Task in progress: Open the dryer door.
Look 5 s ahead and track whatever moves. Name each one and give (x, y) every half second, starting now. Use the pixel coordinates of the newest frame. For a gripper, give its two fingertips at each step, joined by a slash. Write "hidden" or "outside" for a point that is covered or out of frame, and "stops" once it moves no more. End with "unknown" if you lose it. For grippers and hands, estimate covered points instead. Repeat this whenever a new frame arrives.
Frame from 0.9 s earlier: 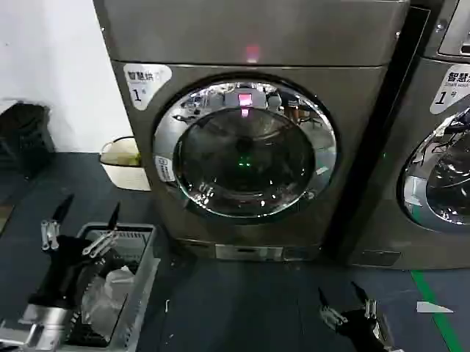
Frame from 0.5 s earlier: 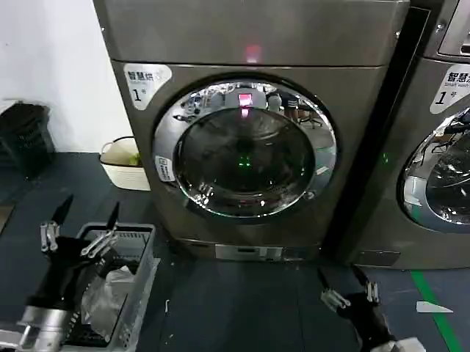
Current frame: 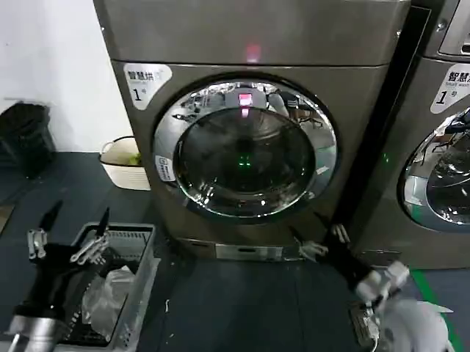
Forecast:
round chrome and glass dryer door: (245, 150) (245, 150) (245, 150) (245, 150) (244, 154) (241, 162) (244, 183) (248, 197) (252, 202) (280, 209) (343, 219)
robot's left gripper: (52, 203)/(99, 208) (50, 207)/(97, 212) (55, 210)/(103, 216) (53, 207)/(101, 214) (60, 210)/(105, 217) (61, 196)/(102, 207) (38, 168)/(75, 178) (100, 152)/(127, 169) (168, 178)/(187, 197) (210, 196)/(226, 219) (275, 224)/(288, 254)
robot's right gripper: (280, 218)/(303, 205) (225, 205)/(243, 185) (176, 189)/(191, 169) (158, 185)/(174, 166) (146, 187)/(161, 168) (146, 227)/(154, 200) (189, 294)/(180, 259) (224, 309)/(213, 271) (269, 292)/(267, 256) (364, 225)/(387, 211) outside

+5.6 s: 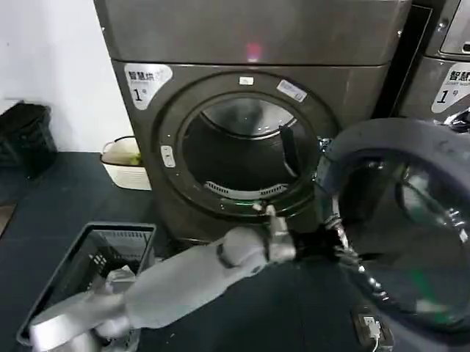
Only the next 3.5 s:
round chrome and glass dryer door: (419, 230) (432, 199) stops
robot's left gripper: (354, 222)/(371, 254) (380, 206)/(401, 237) (313, 177)/(335, 205) (222, 213)/(232, 248) (132, 225)/(139, 255) (71, 247)/(71, 278) (54, 259)/(48, 291) (50, 263)/(42, 295)

